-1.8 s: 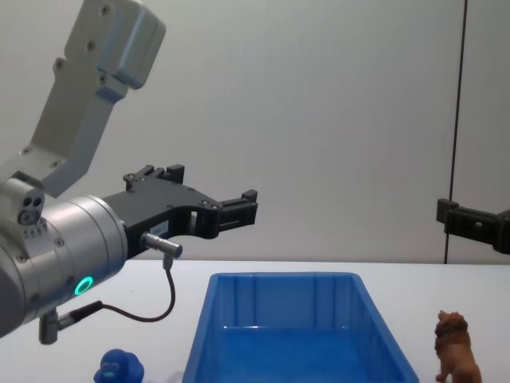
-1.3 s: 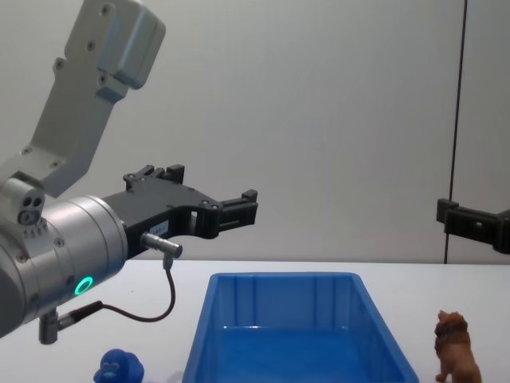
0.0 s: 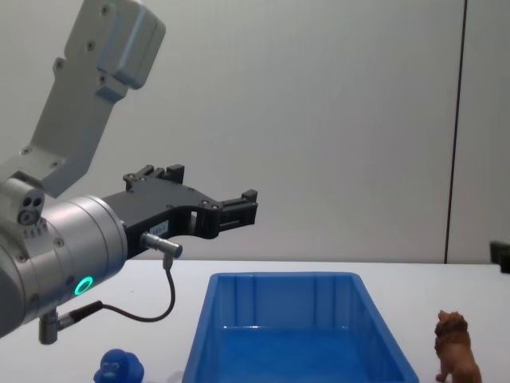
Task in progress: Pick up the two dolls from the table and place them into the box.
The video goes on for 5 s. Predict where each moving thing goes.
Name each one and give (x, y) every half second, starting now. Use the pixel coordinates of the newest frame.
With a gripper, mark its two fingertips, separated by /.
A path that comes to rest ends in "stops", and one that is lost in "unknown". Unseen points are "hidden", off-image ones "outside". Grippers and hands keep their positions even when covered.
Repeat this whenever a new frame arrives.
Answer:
pink toy pig: hidden hidden hidden hidden hidden (508, 281) (486, 244) (420, 226) (365, 303) (343, 377) (342, 377)
right gripper: (495, 255)/(508, 242) outside outside outside outside outside (453, 236)/(484, 231) (405, 243)/(434, 237) (341, 266)/(382, 255) (324, 282)/(381, 266) (359, 277)/(422, 262)

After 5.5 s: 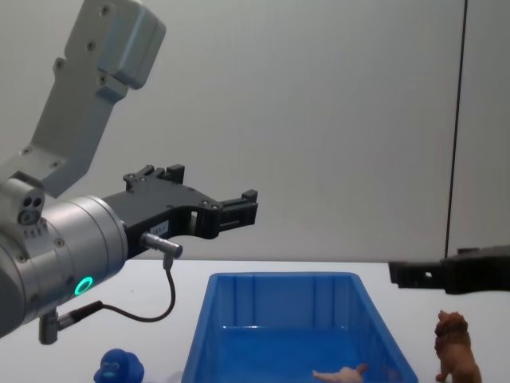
brown toy lion: (457, 353) (457, 353) (457, 353) (457, 353) (450, 345) (415, 301) (379, 257) (343, 252) (304, 307) (281, 340) (281, 340)
left gripper: (177, 176)/(250, 206) (177, 176)/(250, 206) (177, 176)/(250, 206) (177, 176)/(250, 206) (177, 176)/(250, 206) (177, 176)/(250, 206) (177, 176)/(250, 206) (177, 176)/(250, 206) (177, 176)/(250, 206) (176, 178)/(249, 208) (166, 189)/(241, 219)
right gripper: (394, 273)/(462, 259) (411, 312)/(479, 294) (425, 344)/(487, 326) (435, 366)/(480, 352) (436, 373)/(467, 363) (403, 326)/(431, 316) (369, 278)/(396, 270) (348, 250)/(381, 241) (345, 250)/(397, 238) (355, 249)/(419, 236) (383, 249)/(445, 235)

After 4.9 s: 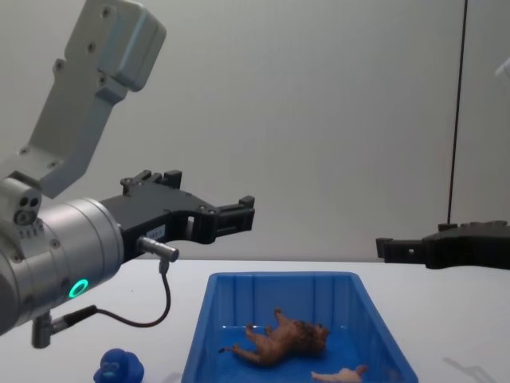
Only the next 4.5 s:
blue rubber duck: (120, 369) (120, 369) (120, 369) (120, 369) (120, 369) (120, 368) (120, 364) (138, 329) (188, 276) (227, 257)
left gripper: (174, 182)/(248, 212) (133, 219)/(210, 246) (93, 287)/(170, 312) (73, 334)/(145, 361) (80, 348)/(141, 373) (92, 356)/(142, 377) (102, 358)/(144, 378) (123, 323)/(159, 341) (176, 267)/(209, 287) (218, 245)/(250, 267)
right gripper: (381, 249)/(443, 235) (389, 248)/(450, 235) stops

